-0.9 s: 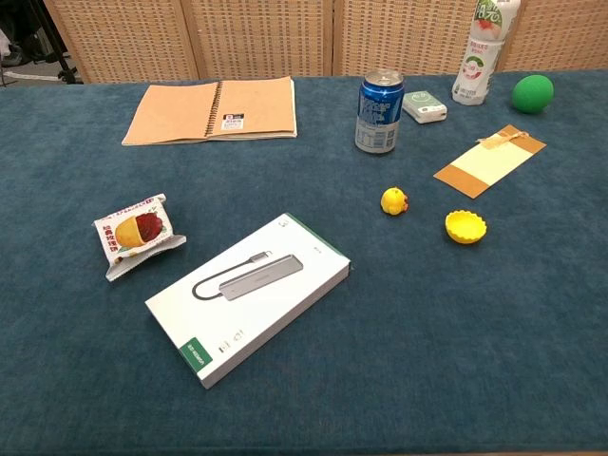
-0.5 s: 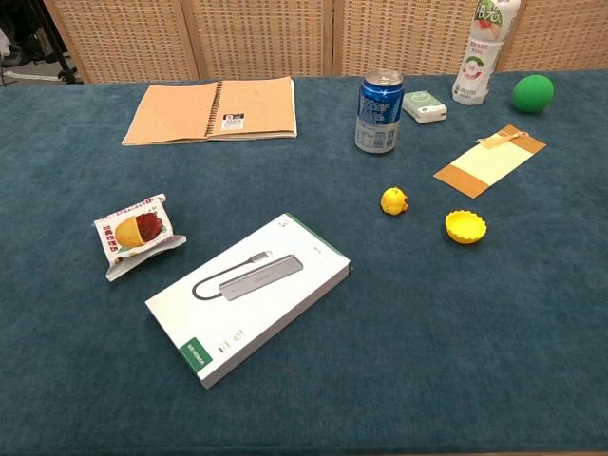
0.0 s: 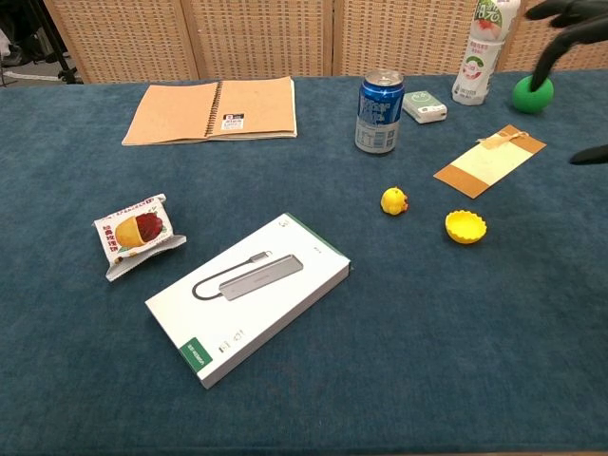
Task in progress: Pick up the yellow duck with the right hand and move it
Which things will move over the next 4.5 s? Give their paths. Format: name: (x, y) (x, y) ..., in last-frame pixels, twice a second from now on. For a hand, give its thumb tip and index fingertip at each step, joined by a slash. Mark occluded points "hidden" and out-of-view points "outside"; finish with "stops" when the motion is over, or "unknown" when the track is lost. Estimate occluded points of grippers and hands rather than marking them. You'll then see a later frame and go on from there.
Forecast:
yellow toy duck: (394, 200) (394, 200) (394, 200) (394, 200) (394, 200) (395, 200) (428, 185) (453, 194) (462, 216) (466, 222)
right robot hand: (571, 161)/(532, 89) (474, 189)/(449, 142) (437, 204)/(427, 167) (406, 202)/(401, 175) (390, 207)/(389, 185) (390, 207)/(391, 187) (424, 193)/(424, 171) (451, 202)/(448, 180) (461, 224)/(453, 197) (466, 230)/(450, 196)

